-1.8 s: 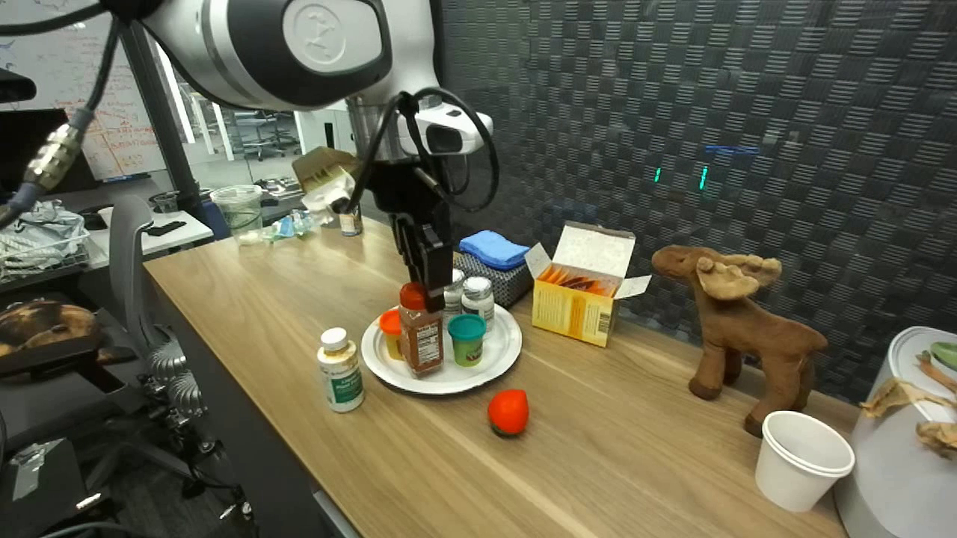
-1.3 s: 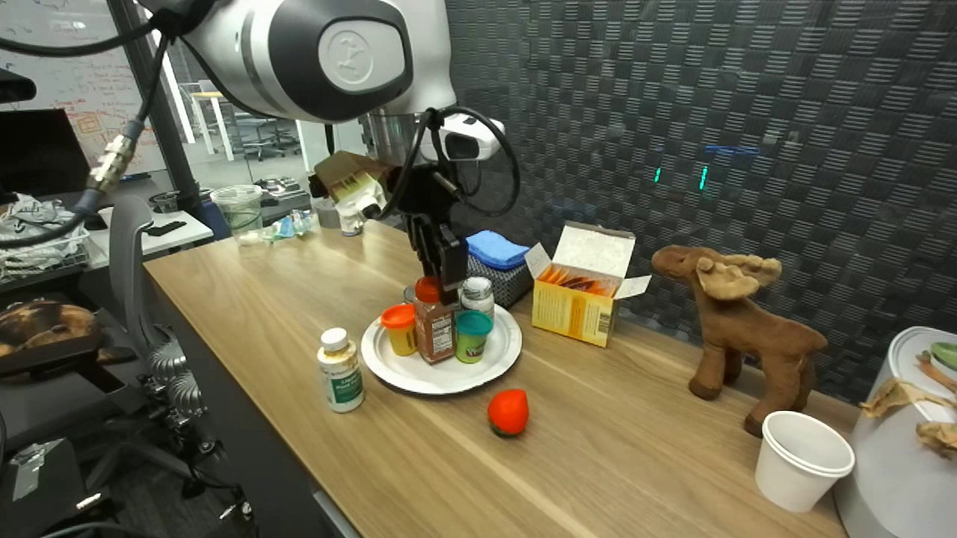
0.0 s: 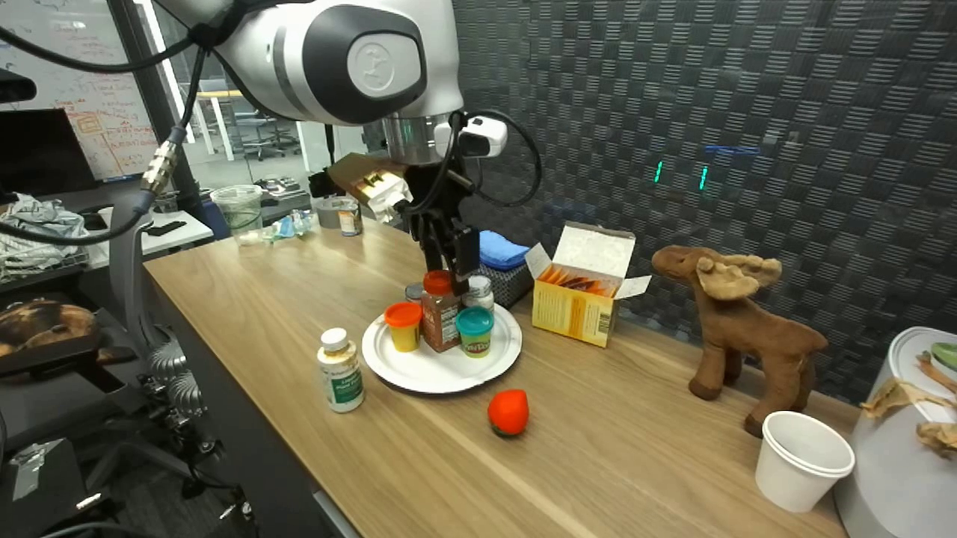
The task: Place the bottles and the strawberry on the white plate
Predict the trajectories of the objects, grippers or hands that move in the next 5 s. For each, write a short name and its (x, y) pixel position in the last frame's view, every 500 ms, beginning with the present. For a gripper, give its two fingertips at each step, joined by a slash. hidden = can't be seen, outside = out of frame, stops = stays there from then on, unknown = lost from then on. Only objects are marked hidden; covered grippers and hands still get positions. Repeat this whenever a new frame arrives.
red toy strawberry: (508, 412) (508, 412) (508, 412) (508, 412) (508, 414) (508, 415) (500, 399) (469, 344) (438, 321) (424, 353) (431, 351)
gripper: (461, 293)/(438, 275) (488, 274)/(456, 247) (517, 374)/(489, 326) (539, 417)/(511, 362) (525, 441)/(505, 383) (516, 458)/(503, 399) (512, 441)/(504, 407) (472, 354)/(463, 329) (449, 343)/(438, 320) (462, 351)/(440, 313) (473, 339)/(447, 298)

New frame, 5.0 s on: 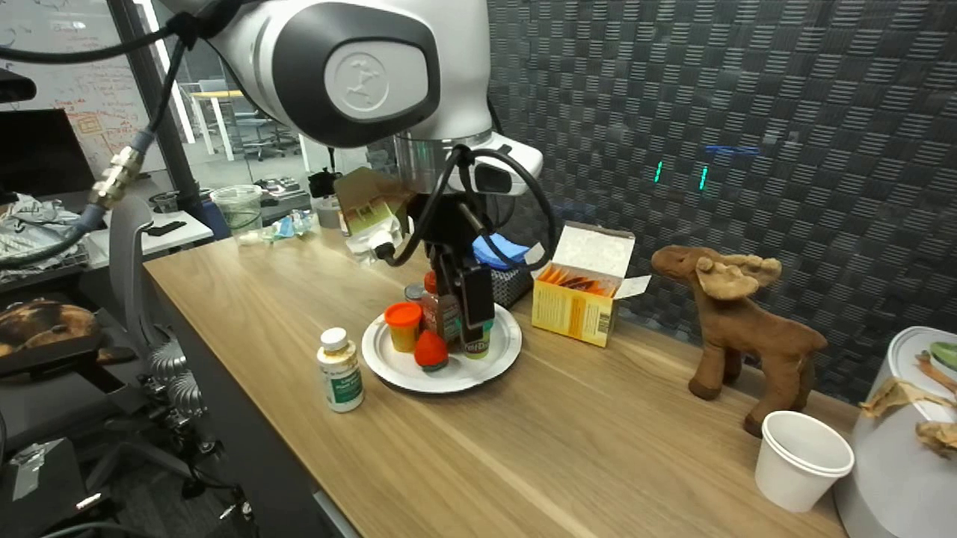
white pill bottle with green label: (341, 371) (341, 371) (341, 371) (341, 371) (342, 371) (348, 373) (350, 365) (363, 338) (378, 336) (395, 336) (406, 335)
gripper: (473, 339)/(447, 298) (411, 303)/(388, 266) (323, 324)/(312, 287) (322, 346)/(312, 310) (325, 354)/(320, 332) (345, 356)/(341, 343) (348, 343)/(342, 333) (358, 312)/(351, 305) (391, 304)/(383, 297) (398, 317)/(390, 308) (404, 321)/(396, 311)

